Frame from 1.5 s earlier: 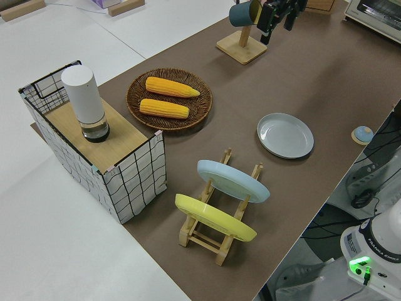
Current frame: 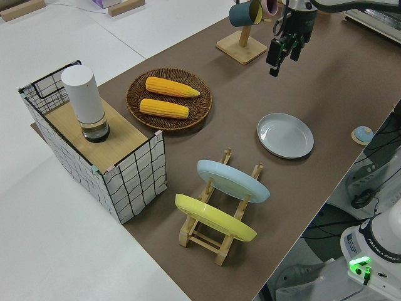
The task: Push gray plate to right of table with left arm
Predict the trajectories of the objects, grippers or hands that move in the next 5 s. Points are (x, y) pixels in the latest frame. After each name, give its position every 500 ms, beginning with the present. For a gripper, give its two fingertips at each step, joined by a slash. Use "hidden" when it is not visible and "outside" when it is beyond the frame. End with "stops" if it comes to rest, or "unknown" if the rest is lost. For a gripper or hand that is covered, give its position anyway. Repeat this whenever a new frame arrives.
gray plate: (286, 135) (286, 135) (286, 135) (286, 135) (286, 135) (286, 135) (286, 135) (285, 135) (283, 133) (289, 127) (300, 116)
black robot gripper: (273, 75)/(294, 60) (276, 96)/(295, 80) (278, 117)/(297, 100) (273, 131)/(291, 114) (267, 143)/(285, 126) (261, 154)/(279, 136) (260, 156)/(278, 139) (261, 153)/(275, 141) (264, 148)/(270, 143) (273, 141)/(276, 138) (286, 130)/(289, 128)

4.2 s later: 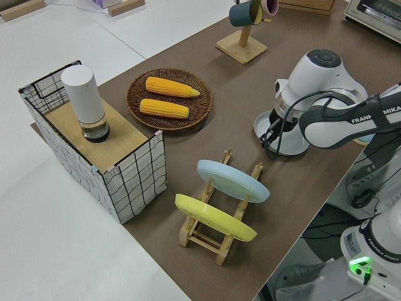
gray plate: (282, 133) (293, 123) (305, 112) (320, 99) (333, 86) (339, 78) (343, 72) (347, 66) stops
black robot gripper: (264, 147)/(268, 144) (278, 136)/(281, 134) (291, 126)/(294, 124) (309, 113)/(312, 111) (324, 100)/(327, 98) (331, 92)/(334, 90) (335, 87)/(338, 84) (339, 81)/(342, 78) (336, 78)/(344, 71) (331, 75)/(344, 64) (318, 74)/(334, 60)

